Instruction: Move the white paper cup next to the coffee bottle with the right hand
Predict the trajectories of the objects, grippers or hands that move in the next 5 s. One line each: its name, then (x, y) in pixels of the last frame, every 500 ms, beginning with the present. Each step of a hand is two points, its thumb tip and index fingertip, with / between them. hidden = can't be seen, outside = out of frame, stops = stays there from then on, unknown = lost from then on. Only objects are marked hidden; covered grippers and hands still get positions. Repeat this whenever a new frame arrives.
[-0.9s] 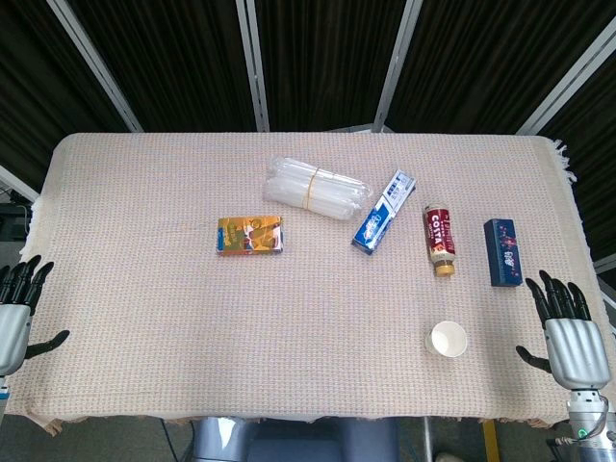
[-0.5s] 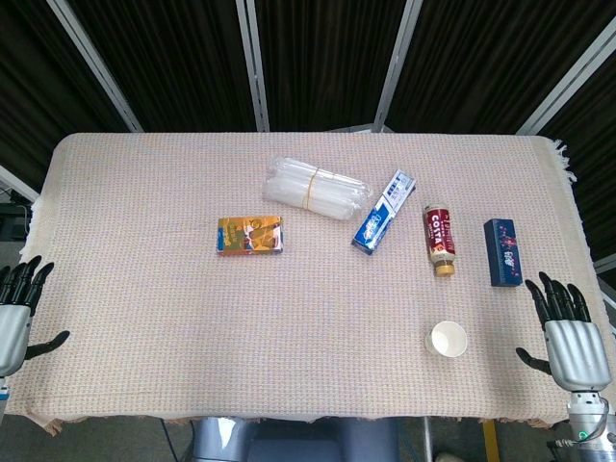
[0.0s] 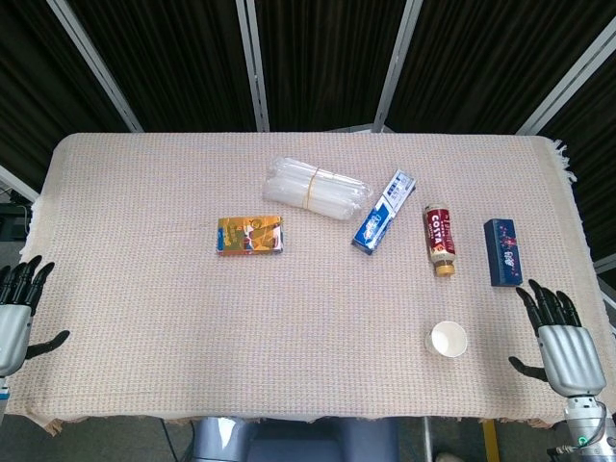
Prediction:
white paper cup: (447, 339) (447, 339) (447, 339) (446, 339) (446, 342) (428, 331) (394, 315) (382, 304) (408, 296) stops
right robot hand: (510, 359)/(517, 288) (486, 395)/(475, 321) (477, 379)/(468, 311) (462, 371)/(453, 315) (450, 361)/(447, 324) (428, 346)/(429, 316) (395, 329)/(397, 299) (385, 318)/(386, 287) (416, 314)/(418, 270) (413, 318)/(414, 264) (401, 315)/(399, 275)

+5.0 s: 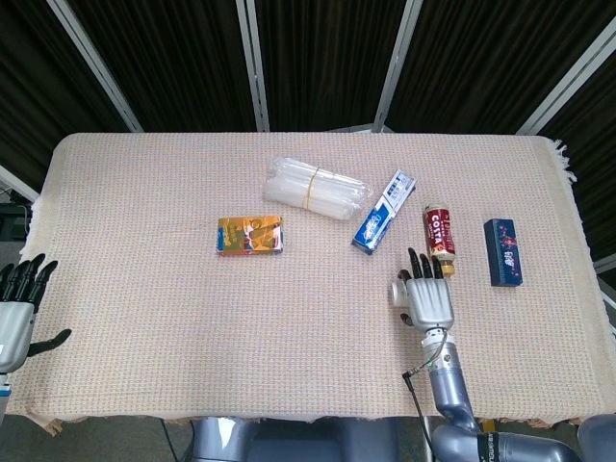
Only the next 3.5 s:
white paper cup: (410, 294) (413, 298) (384, 286) (392, 280) (394, 287) (400, 291) stops
right robot hand: (401, 315)/(399, 275) (402, 312)/(401, 283) (372, 298)/(380, 270) (378, 289)/(393, 265) (380, 294)/(396, 271) (392, 299)/(410, 275) (403, 301)/(437, 260) (433, 286)/(476, 228)

